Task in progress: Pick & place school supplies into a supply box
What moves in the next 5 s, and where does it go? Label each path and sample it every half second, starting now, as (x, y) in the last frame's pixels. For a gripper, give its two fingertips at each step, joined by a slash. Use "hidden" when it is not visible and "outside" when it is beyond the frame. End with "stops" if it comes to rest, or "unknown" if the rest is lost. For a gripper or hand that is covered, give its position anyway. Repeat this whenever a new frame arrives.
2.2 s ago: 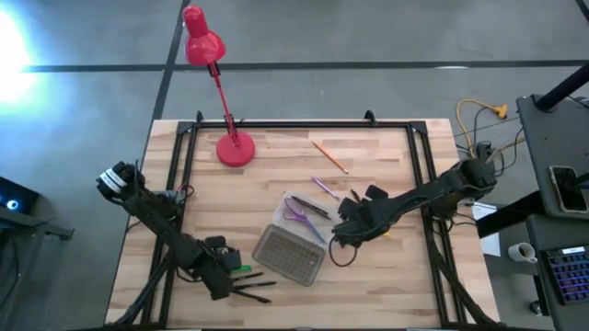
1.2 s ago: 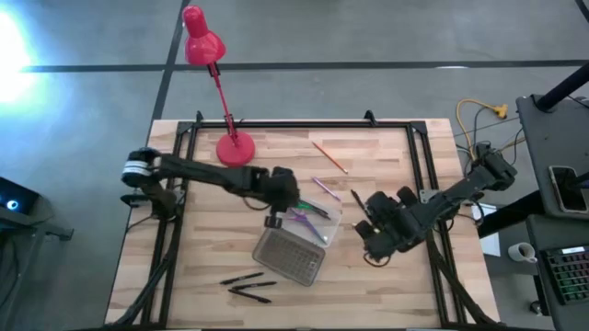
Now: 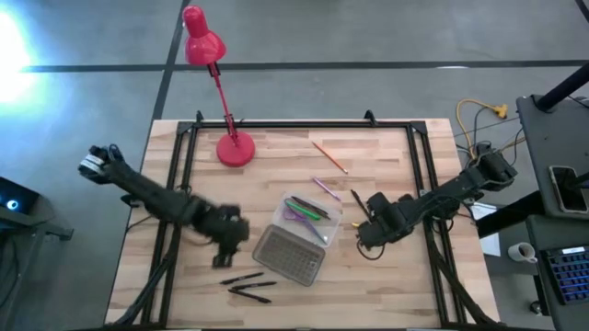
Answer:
black pen: (362, 207) (362, 207) (362, 207) (362, 207) (362, 207) (362, 207) (361, 207) (334, 202) hidden (311, 219) (311, 219)
robot's left gripper: (242, 240)/(241, 249) (231, 256)/(232, 264) (233, 255)/(234, 264) (233, 255)/(234, 264) (233, 255)/(234, 264) (234, 252)/(235, 260) (234, 251)/(235, 260) (234, 252)/(235, 260) (233, 252)/(235, 260) (239, 260)/(240, 269) (247, 274)/(248, 283)
robot's right gripper: (379, 218)/(386, 214) (373, 210)/(379, 206) (369, 212)/(375, 209) (365, 209)/(370, 205) (363, 209)/(367, 206) (359, 213)/(364, 210) (360, 212)/(361, 211) (342, 201)/(343, 201) (312, 222)/(313, 220) (318, 205)/(325, 195) (340, 198)/(349, 187)

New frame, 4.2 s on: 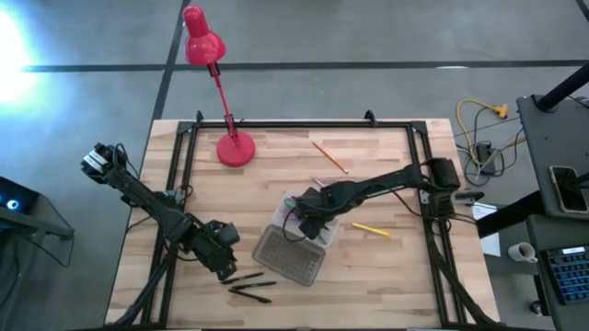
black pen: (242, 278) (242, 278) (242, 277) hidden hidden hidden hidden (304, 218) (304, 218) (299, 216) (299, 216)
yellow pen: (371, 229) (371, 229) (371, 229) (371, 229) (371, 229) (371, 229) (371, 229) (371, 229) (368, 229) (333, 221) (318, 222)
robot's left gripper: (233, 253)/(236, 260) (242, 268)/(242, 278) (247, 274)/(248, 281) (228, 271)/(228, 271) (264, 224)/(264, 224) (305, 220)/(304, 221) (303, 208)/(301, 219) (277, 214)/(277, 227) (239, 249)/(241, 258) (228, 265)/(230, 273) (234, 270)/(236, 277)
robot's right gripper: (315, 219)/(318, 215) (331, 197)/(340, 186) (341, 199)/(350, 188) (357, 187)/(366, 177) (370, 176)/(379, 169) (381, 195)/(388, 191) (375, 230)/(380, 220) (371, 233)/(373, 222) (368, 234)/(369, 231) (337, 227)/(337, 226) (303, 218)/(305, 213)

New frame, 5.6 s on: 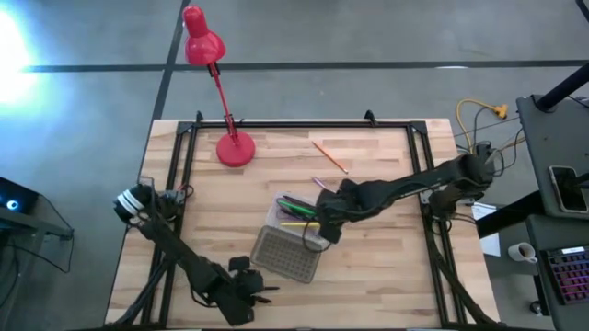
black pen: (257, 288) (254, 286) (250, 277) (260, 245) (296, 209) (296, 215) (296, 222) stops
robot's left gripper: (258, 287)/(259, 296) (263, 278)/(264, 287) (246, 287)/(246, 288) (257, 237)/(257, 238) (297, 212)/(296, 217) (275, 227)/(274, 237) (242, 267)/(243, 278) (236, 276)/(237, 287) (236, 276)/(237, 287) (235, 272)/(236, 282) (243, 289)/(243, 300)
robot's right gripper: (325, 218)/(331, 206) (343, 221)/(349, 210) (351, 213)/(358, 204) (355, 203)/(362, 195) (356, 206)/(364, 199) (349, 207)/(357, 201) (330, 197)/(336, 189) (329, 198)/(335, 190) (330, 191)/(330, 191) (308, 194)/(308, 194) (306, 219)/(310, 213)

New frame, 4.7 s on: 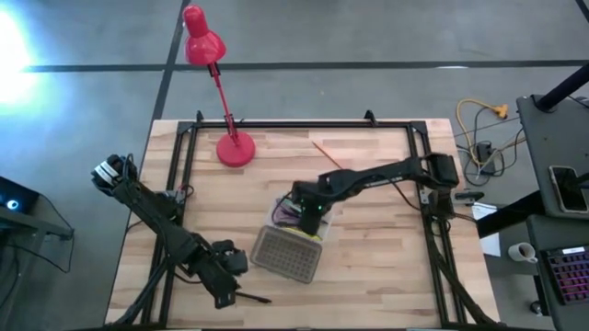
black pen: (249, 296) (249, 296) (249, 294) (250, 281) (262, 249) (295, 213) (301, 207) stops
orange pencil: (330, 157) (330, 157) (330, 157) (330, 157) (330, 157) (330, 157) (330, 157) (330, 157) (330, 157) (326, 161) (320, 172)
robot's left gripper: (239, 276)/(239, 287) (246, 293)/(245, 304) (249, 288)/(248, 299) (245, 288)/(245, 289) (256, 247)/(256, 248) (291, 203)/(291, 209) (271, 226)/(272, 235) (260, 237)/(262, 246) (260, 238)/(262, 247) (258, 237)/(260, 246) (244, 250)/(245, 259)
robot's right gripper: (308, 214)/(309, 212) (305, 216)/(310, 207) (309, 215)/(314, 204) (322, 189)/(329, 179) (342, 165)/(351, 157) (345, 171)/(354, 163) (344, 160)/(353, 154) (341, 167)/(348, 161) (335, 169)/(341, 164) (338, 173)/(338, 173) (315, 190)/(315, 190)

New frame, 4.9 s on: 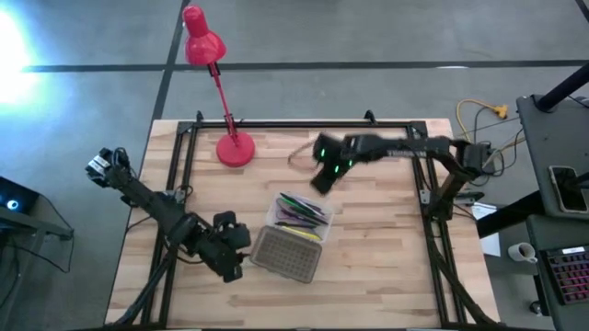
orange pencil: (323, 164) (306, 207) (300, 221) (297, 228) (297, 228) (299, 227) (301, 228) hidden hidden hidden hidden
robot's left gripper: (248, 244)/(250, 253) (251, 283)/(251, 293) (258, 283)/(259, 293) (261, 280)/(263, 288) (263, 288)/(265, 296) (272, 270)/(275, 278) (276, 270)/(278, 278) (281, 253)/(283, 262) (284, 243)/(287, 252) (289, 236)/(292, 245) (303, 227)/(306, 236)
robot's right gripper: (322, 180)/(322, 180) (308, 215)/(309, 214) (311, 226)/(312, 224) (323, 207)/(326, 203) (318, 187)/(321, 185) (320, 199)/(321, 197) (322, 201)/(323, 198) (322, 209)/(324, 207) (323, 226)/(324, 224) (327, 220)/(327, 217) (337, 208)/(338, 205)

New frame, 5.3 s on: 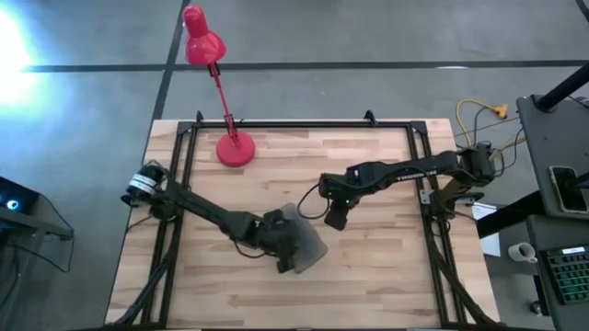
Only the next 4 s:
plastic supply box with gray lid: (296, 237) (275, 232) (272, 229) (275, 228) stops
robot's left gripper: (295, 241)/(297, 249) (264, 215)/(269, 222) (235, 225)/(240, 229) (246, 219)/(251, 222) (263, 208)/(268, 212) (271, 221)/(275, 225) (277, 204)/(280, 210) (263, 203)/(265, 208) (265, 206)/(262, 211)
robot's right gripper: (334, 211)/(335, 208) (317, 224)/(318, 222) (300, 220)/(301, 218) (302, 240)/(303, 238) (300, 226)/(301, 224) (297, 223)/(298, 221) (326, 202)/(327, 199) (380, 158)/(381, 156) (381, 179)/(381, 177)

